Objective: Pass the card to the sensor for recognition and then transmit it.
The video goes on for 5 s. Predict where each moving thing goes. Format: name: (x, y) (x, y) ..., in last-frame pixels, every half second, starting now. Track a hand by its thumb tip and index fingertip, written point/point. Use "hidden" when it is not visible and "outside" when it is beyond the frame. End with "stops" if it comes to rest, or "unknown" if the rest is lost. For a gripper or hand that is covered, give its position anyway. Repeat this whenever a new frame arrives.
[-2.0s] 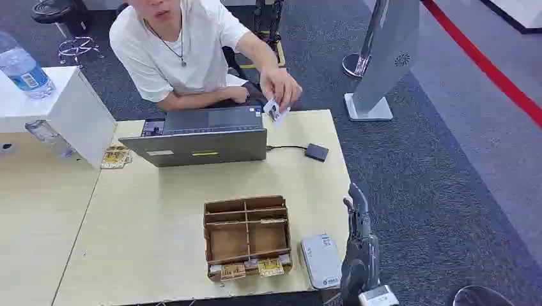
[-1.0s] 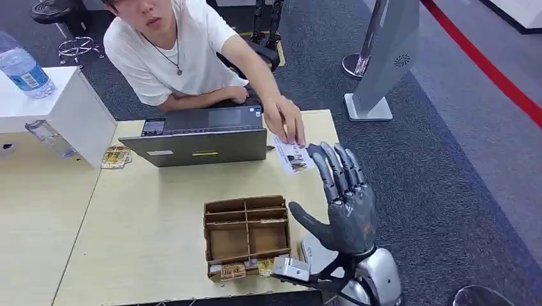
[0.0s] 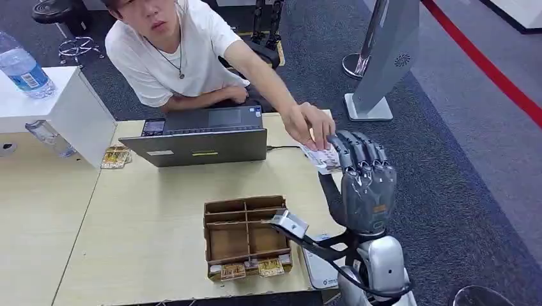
white ID card: (324, 158) (320, 159) (318, 185) (330, 203) (334, 215) (334, 222) (333, 235) (330, 249) (332, 244) (334, 240) (336, 234)
robot hand: (323, 171)/(331, 138) (323, 164)/(325, 156) (320, 187)/(320, 179) (334, 203)/(338, 195) (339, 214)/(346, 206) (339, 220)/(346, 212) (338, 233)/(348, 226) (336, 245)/(345, 237) (336, 241)/(345, 233) (336, 237)/(344, 229) (336, 232)/(343, 224)
human hand on the right: (313, 148)/(321, 149) (291, 135)/(298, 132) (203, 89)/(204, 74) (166, 104)/(167, 110) (159, 110)/(164, 125) (172, 98)/(173, 106) (167, 95)/(164, 110) (158, 91)/(160, 114) (167, 91)/(170, 111) (176, 92)/(180, 108) (194, 95)/(200, 105)

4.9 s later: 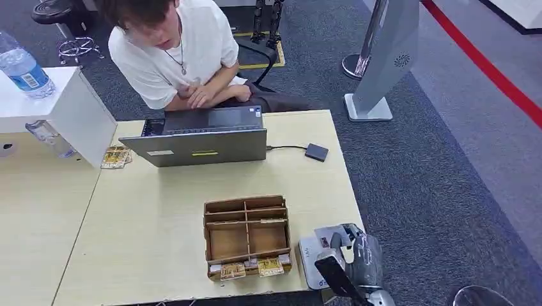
white ID card: (336, 237) (334, 226) (326, 215) (314, 202) (310, 178) (312, 151) (309, 142) (305, 143) stops
robot hand: (336, 234)/(344, 226) (336, 224)/(342, 215) (330, 213)/(334, 205) (317, 201)/(320, 193) (311, 178)/(314, 170) (310, 153)/(313, 145) (308, 147)/(311, 137) (302, 148)/(306, 139) stops
human hand on the right: (184, 93)/(188, 105) (236, 104)/(249, 107) (274, 121)/(294, 120) (280, 151)/(301, 150) (282, 165)/(301, 161) (295, 152)/(310, 144) (294, 144)/(307, 137) (286, 145)/(303, 138) stops

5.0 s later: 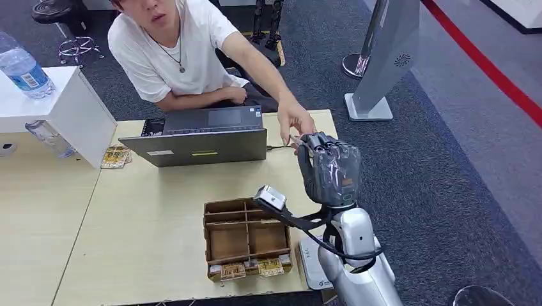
white ID card: (304, 143) (304, 143) (304, 143) (303, 143) (303, 144) (302, 145) (301, 144) (300, 145) (297, 143) (231, 100) (185, 101)
robot hand: (302, 147)/(305, 138) (302, 147)/(305, 138) (302, 147)/(304, 138) (301, 147)/(304, 138) (300, 147)/(304, 138) (300, 149)/(301, 140) (302, 149)/(302, 140) (302, 150)/(303, 141) (284, 163)/(313, 113) (281, 174)/(318, 108) (285, 181)/(325, 110)
human hand on the right: (286, 144)/(302, 138) (286, 144)/(302, 138) (288, 144)/(302, 138) (287, 146)/(302, 138) (285, 146)/(302, 138) (289, 146)/(302, 140) (294, 146)/(302, 140) (294, 145)/(299, 139) (287, 137)/(294, 133) (230, 95)/(234, 89) (190, 90)/(187, 95)

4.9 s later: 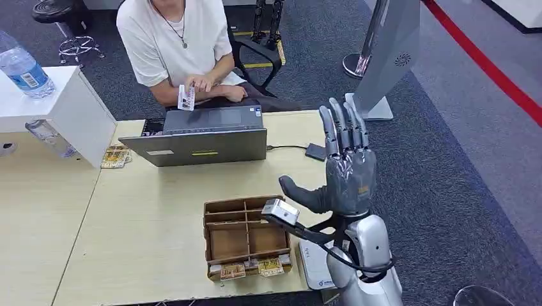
white ID card: (186, 97) (182, 118) stops
robot hand: (283, 179)/(323, 108) (294, 189)/(334, 118) (329, 205)/(365, 139) (330, 226)/(350, 156) (277, 246)/(308, 179) (274, 243)/(287, 187) (277, 239)/(273, 190) (274, 242)/(266, 194) (274, 243)/(265, 195) (274, 237)/(267, 196) (274, 233)/(270, 203)
human hand on the right: (191, 86)/(187, 90) (184, 105)/(185, 112) (188, 87)/(188, 96) (176, 85)/(171, 101) (171, 76)/(163, 94) (182, 77)/(176, 96) (184, 77)/(180, 96) (179, 73)/(170, 88) (190, 75)/(176, 82) stops

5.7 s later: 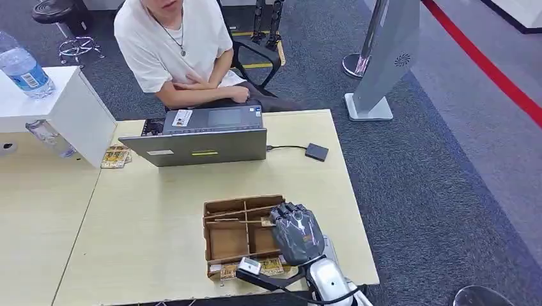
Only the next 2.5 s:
yellow printed card: (272, 221) (270, 220) (263, 211) (266, 196) (281, 175) (283, 152)
robot hand: (275, 228)/(274, 214) (274, 226)/(273, 213) (272, 220)/(271, 208) (277, 208)/(278, 197) (293, 188)/(294, 178) (290, 164)/(293, 153)
human hand on the right: (187, 76)/(174, 85) (196, 68)/(181, 79) (214, 57)/(206, 68) (222, 66)/(230, 74) (238, 123)/(270, 123) (264, 148)/(284, 140)

